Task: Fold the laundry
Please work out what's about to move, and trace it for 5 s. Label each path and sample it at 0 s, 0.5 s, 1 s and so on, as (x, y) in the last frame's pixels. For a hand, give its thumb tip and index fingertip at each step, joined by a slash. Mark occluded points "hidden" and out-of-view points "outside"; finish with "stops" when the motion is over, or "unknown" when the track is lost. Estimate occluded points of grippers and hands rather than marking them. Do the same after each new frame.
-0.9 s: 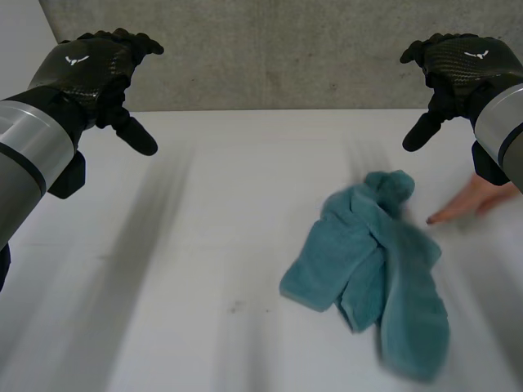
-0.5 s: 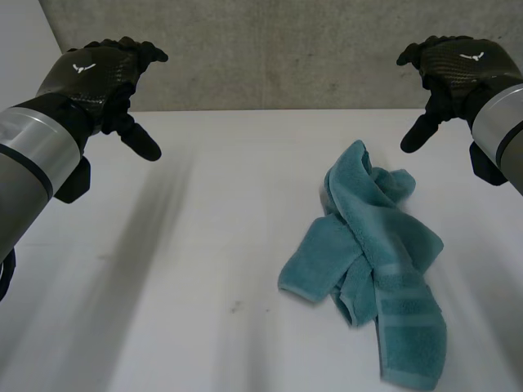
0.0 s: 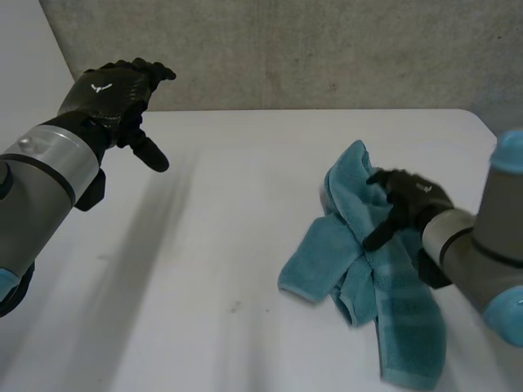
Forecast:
teal towel: (373, 261) (346, 235) (319, 286) (268, 228) (251, 246) (249, 263) (254, 187) (253, 152) (257, 187) (262, 205) (263, 206)
left robot hand: (165, 167)/(174, 76) (194, 154)/(204, 71) (298, 246)/(307, 218) (219, 223)/(227, 196) (177, 234)/(190, 186) (160, 268)/(172, 219) (136, 156)/(143, 126) (133, 140)/(139, 119) (133, 225)/(144, 184) (116, 279)/(129, 226) (107, 295)/(118, 247)
right robot hand: (367, 247)/(368, 181) (345, 173)/(332, 140) (315, 240)/(283, 201) (366, 190)/(346, 163) (368, 210)/(349, 183) (360, 232)/(343, 205) (377, 123)/(364, 96) (378, 136)/(364, 104) (375, 223)/(359, 190) (377, 246)/(360, 214) (376, 253)/(357, 220)

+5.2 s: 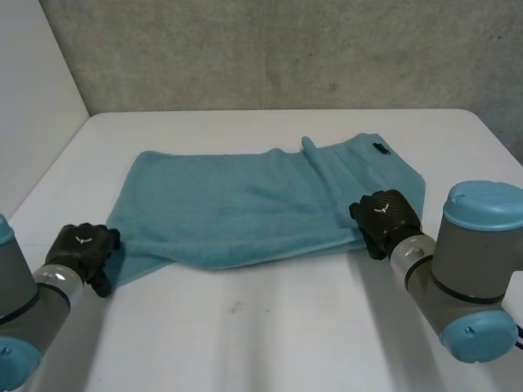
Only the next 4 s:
left robot hand: (106, 292)/(117, 247) (105, 277)/(114, 253) (87, 251)/(93, 228) (95, 259)/(102, 236) (102, 268)/(112, 244) (110, 277)/(121, 252) (93, 253)/(101, 235) (58, 218)/(61, 202) (35, 216)/(38, 200)
right robot hand: (375, 255)/(356, 222) (375, 258)/(355, 224) (380, 255)/(360, 222) (379, 260)/(358, 227) (377, 266)/(357, 231) (376, 271)/(355, 236) (387, 266)/(367, 224) (412, 261)/(396, 215) (422, 264)/(410, 228)

